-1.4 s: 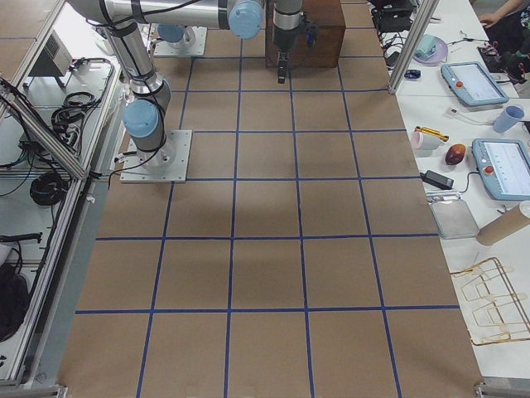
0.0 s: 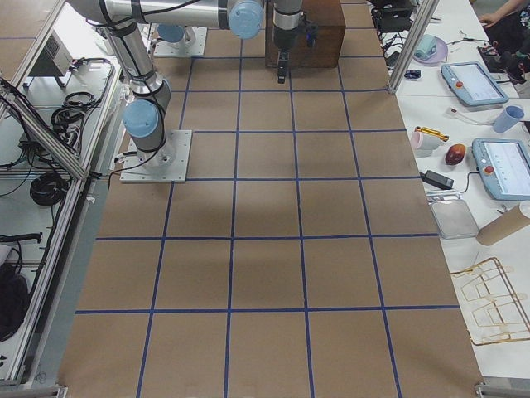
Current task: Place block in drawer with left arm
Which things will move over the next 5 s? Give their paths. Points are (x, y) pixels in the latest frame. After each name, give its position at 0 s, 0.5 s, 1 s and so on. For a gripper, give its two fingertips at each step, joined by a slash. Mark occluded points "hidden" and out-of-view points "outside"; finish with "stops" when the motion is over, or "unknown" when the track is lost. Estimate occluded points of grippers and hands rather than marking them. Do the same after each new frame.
robot's left gripper: outside outside outside outside outside outside outside outside outside outside (295, 3)/(297, 3)

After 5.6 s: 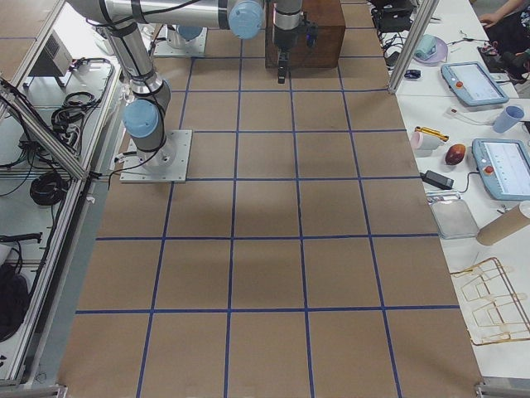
robot's left gripper: (293, 6)/(295, 6) (292, 8)/(294, 8) (291, 9)/(293, 9) (291, 9)/(292, 9) (290, 7)/(291, 7) (288, 5)/(290, 6) (287, 3)/(289, 5) (287, 1)/(288, 3) outside/(287, 2) stops

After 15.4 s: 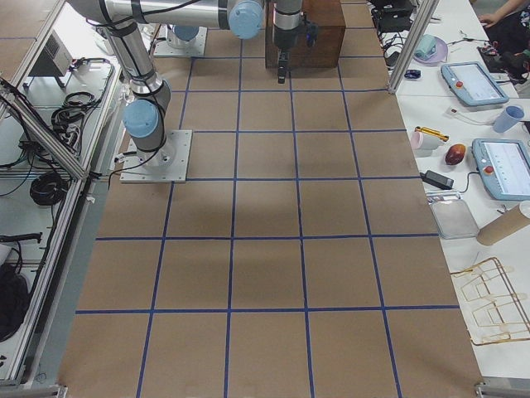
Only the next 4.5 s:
robot's left gripper: outside/(289, 1) outside/(289, 1) outside outside outside outside outside outside stops

